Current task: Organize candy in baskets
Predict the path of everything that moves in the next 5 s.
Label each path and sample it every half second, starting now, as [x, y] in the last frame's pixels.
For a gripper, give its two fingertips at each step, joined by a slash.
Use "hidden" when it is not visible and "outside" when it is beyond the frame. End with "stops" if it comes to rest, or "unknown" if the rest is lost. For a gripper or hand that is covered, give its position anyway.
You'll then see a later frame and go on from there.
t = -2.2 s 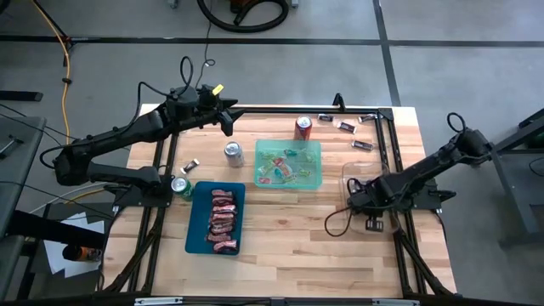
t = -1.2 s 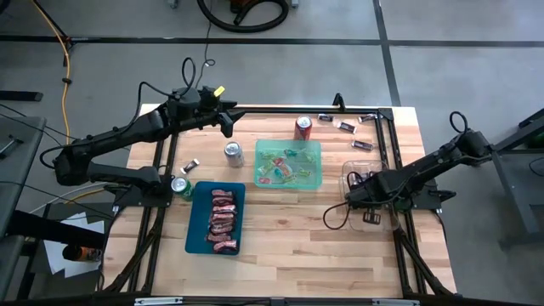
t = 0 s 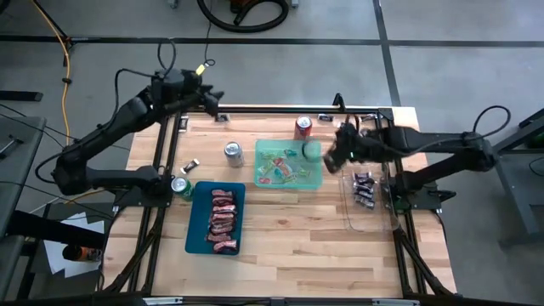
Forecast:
dark wrapped candy bar: [222, 118] [222, 118] [222, 118] [227, 110] [260, 119] [272, 124] [274, 127] [288, 130] [309, 135] hidden hidden
robot's left gripper: [213, 87]/[222, 93] [209, 111]/[220, 113] [213, 115]/[223, 117] [221, 113]/[221, 113] [253, 112]/[253, 112] [266, 121]/[266, 121] [269, 125]/[269, 126] [262, 116]/[265, 123] [233, 112]/[240, 120] stops
robot's right gripper: [329, 152]/[337, 147] [316, 122]/[324, 119] [315, 125]/[323, 121] [314, 126]/[322, 122] [287, 136]/[291, 129] [274, 136]/[278, 128] [274, 131]/[276, 126] [285, 125]/[285, 125] [342, 162]/[342, 162] [370, 210]/[370, 210] [365, 209]/[365, 209]

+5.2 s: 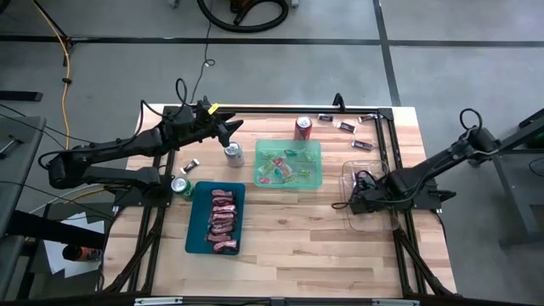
dark wrapped candy bar: [190, 166] [190, 166] [190, 166] [190, 166] [190, 166] [190, 166] [191, 164] [205, 148] [246, 116] [277, 112] [286, 118]
robot's left gripper: [235, 114]/[242, 121] [233, 113]/[240, 120] [224, 107]/[231, 114] [219, 104]/[228, 108] [178, 139]/[191, 145] [186, 159]/[196, 165] [188, 163]/[196, 167] [199, 142]/[199, 142] [237, 89]/[237, 89] [284, 114]/[284, 114] [287, 118]/[287, 118]
robot's right gripper: [366, 209]/[366, 209] [365, 210]/[373, 207] [318, 150]/[325, 147] [290, 125]/[294, 119] [289, 131]/[293, 125] [290, 137]/[294, 130] [290, 137]/[294, 130] [289, 135]/[294, 129] [288, 137]/[290, 130] [288, 129]/[292, 119] [288, 131]/[289, 121]

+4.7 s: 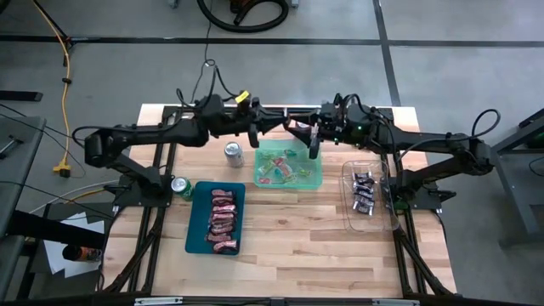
dark wrapped candy bar: [286, 117] [286, 118] [297, 116] [307, 114] [345, 169] hidden hidden [360, 226] stops
robot's left gripper: [287, 117]/[287, 117] [288, 118]/[288, 118] [287, 116]/[287, 117] [276, 105]/[277, 110] [253, 126]/[257, 132] [255, 128]/[259, 133] [254, 123]/[258, 127] [241, 107]/[245, 111] [195, 97]/[205, 98] [187, 120]/[194, 122] [187, 118]/[187, 118]
robot's right gripper: [288, 128]/[292, 118] [285, 133]/[286, 123] [282, 129]/[282, 128] [295, 122]/[295, 122] [356, 187]/[356, 187] [370, 223]/[370, 223] [370, 223]/[371, 222] [373, 218]/[380, 209] [338, 172]/[347, 167] [326, 157]/[335, 152] [327, 156]/[335, 150]

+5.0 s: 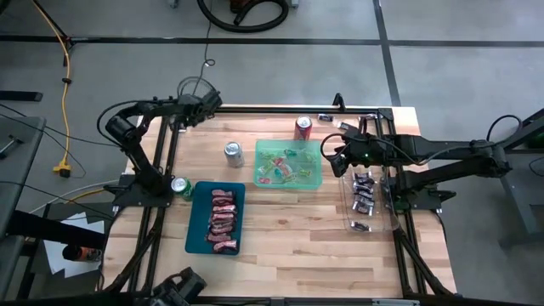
dark wrapped candy bar: [184, 124] hidden [184, 124] [184, 124] [184, 124] [184, 123] [184, 119] [195, 121] [220, 131] stops
robot's left gripper: [187, 120]/[187, 120] [185, 127]/[185, 127] [211, 115]/[211, 115] [183, 107]/[183, 107] [184, 114]/[184, 114] [181, 119]/[181, 119] [189, 130]/[189, 130] [209, 130]/[209, 130] [221, 121]/[221, 121] [208, 116]/[209, 115] [213, 120]/[220, 118]
robot's right gripper: [327, 157]/[335, 150] [326, 160]/[333, 154] [325, 162]/[331, 154] [324, 156]/[331, 147] [326, 144]/[335, 137] [327, 143]/[336, 137] [327, 144]/[336, 138] [327, 143]/[336, 137] [327, 143]/[335, 136] [322, 143]/[330, 138] [326, 130]/[335, 129]

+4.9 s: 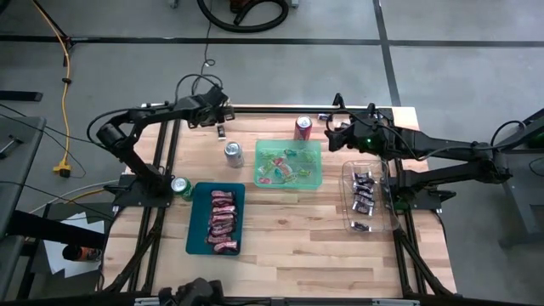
dark wrapped candy bar: [221, 132] [221, 132] [223, 127] [241, 107] [272, 105] [278, 115] [284, 120] [310, 134] [351, 191] hidden [361, 218]
robot's left gripper: [214, 121]/[219, 119] [215, 124]/[223, 122] [217, 131]/[224, 129] [235, 94]/[235, 94] [273, 106]/[273, 106] [278, 116]/[278, 116] [278, 116]/[278, 117] [250, 90]/[255, 97] [249, 92]/[255, 97] [249, 92]/[255, 97] [245, 97]/[252, 102]
robot's right gripper: [325, 132]/[334, 130] [327, 127]/[337, 126] [321, 135]/[330, 132] [311, 135]/[318, 129] [289, 127]/[293, 118] [273, 128]/[278, 118] [277, 126]/[277, 125] [315, 134]/[315, 134] [356, 200]/[356, 200] [369, 217]/[369, 217] [368, 222]/[369, 218]

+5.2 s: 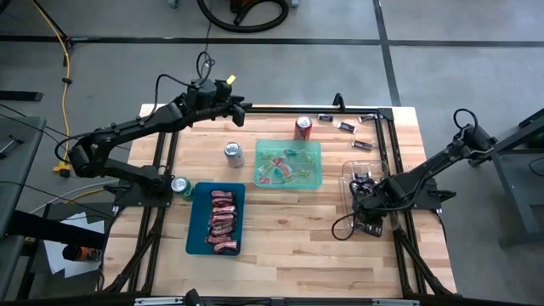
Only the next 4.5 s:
dark wrapped candy bar: [362, 145] [362, 145] [362, 145] [362, 145] [362, 145] [360, 148] [355, 154] hidden hidden [364, 192]
robot's left gripper: [244, 99]/[251, 104] [244, 97]/[251, 102] [245, 94]/[252, 99] [251, 103]/[255, 107] [250, 102]/[254, 106] [250, 101]/[254, 106] [250, 101]/[254, 106] [254, 96]/[258, 101] [284, 117]/[285, 126] [280, 110]/[283, 119]
robot's right gripper: [369, 224]/[371, 216] [352, 176]/[361, 166] [352, 140]/[364, 137] [353, 145]/[364, 141] [356, 148]/[366, 141] [357, 148]/[361, 145] [348, 143]/[348, 143] [331, 113]/[331, 113] [298, 112]/[298, 112] [333, 165]/[333, 165]

